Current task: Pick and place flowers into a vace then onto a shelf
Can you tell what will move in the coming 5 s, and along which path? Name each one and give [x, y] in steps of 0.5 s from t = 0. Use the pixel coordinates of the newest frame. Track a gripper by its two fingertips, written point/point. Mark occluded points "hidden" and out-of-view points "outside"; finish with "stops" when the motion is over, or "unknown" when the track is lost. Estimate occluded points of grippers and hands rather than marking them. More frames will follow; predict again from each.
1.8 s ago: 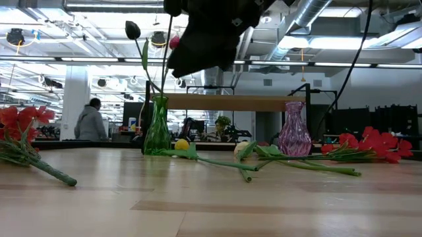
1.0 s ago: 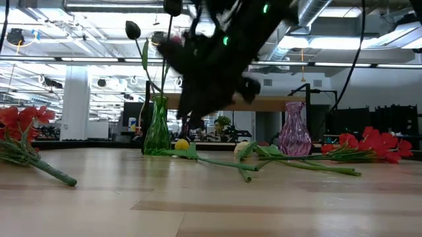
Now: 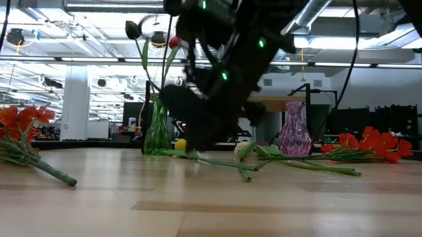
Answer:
green glass vase: [158, 128] [158, 128] [158, 128] [158, 128] [158, 128] [158, 128] [158, 128] [158, 128] [150, 128] stops
long-stemmed black tulip: [165, 61] [165, 61] [165, 61] [165, 61] [165, 61] [165, 61] [165, 61] [165, 61] [153, 59] [148, 59] [148, 59]
robot's right gripper: [188, 149]/[199, 148] [189, 166]/[200, 165] [184, 165]/[196, 165] [184, 164]/[196, 164] [185, 164]/[196, 164] [185, 164]/[197, 164] [185, 164]/[197, 164] [188, 165]/[196, 165] [191, 164]/[192, 164] [192, 165]/[192, 165] [199, 158]/[199, 158]

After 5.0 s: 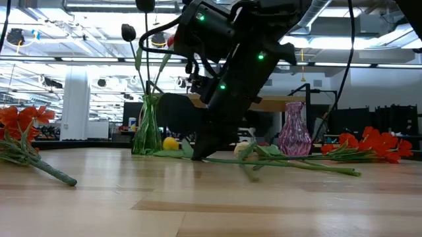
yellow tulip: [207, 153] [218, 136] [226, 96] [232, 42] [175, 1] hidden hidden hidden hidden hidden hidden
robot's right gripper: [199, 158]/[199, 158] [212, 135]/[212, 135] [216, 113]/[216, 113] [250, 63]/[250, 63] outside outside outside outside outside outside outside

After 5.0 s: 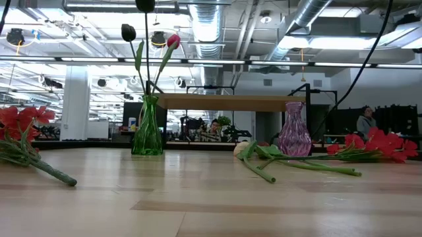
yellow tulip: hidden hidden hidden hidden hidden hidden [157, 13] [158, 17] [153, 9] [150, 16] [137, 34]

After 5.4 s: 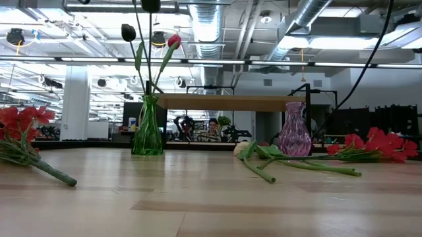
yellow tulip: [140, 41] [140, 45] [140, 50] [139, 55] [140, 61] stops
robot's left gripper: outside [137, 1]/[137, 1] [141, 9]/[142, 9] [139, 14]/[143, 10] [136, 20]/[144, 14] [140, 3]/outside outside outside stops
robot's right gripper: outside outside outside outside outside outside outside outside/[142, 11] [53, 79]/[72, 88] [27, 163]/[52, 164] [54, 172]/[64, 173]

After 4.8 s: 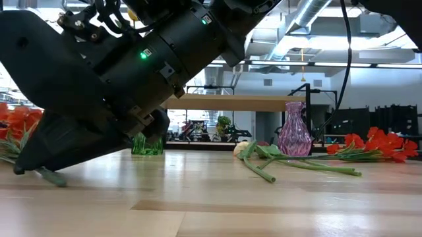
red flower bunch: [20, 143] [23, 154] [30, 158] [33, 156] [32, 155] [39, 151] [54, 144] [68, 137] [69, 59] hidden hidden
robot's right gripper: [34, 166]/[55, 167] [63, 175]/[64, 175] [87, 130]/[87, 130] [73, 79]/[73, 79] [51, 160]/[75, 159] [65, 185]/[86, 182] [91, 187]/[92, 187] [151, 147]/[151, 147] [188, 57]/[188, 57] outside outside

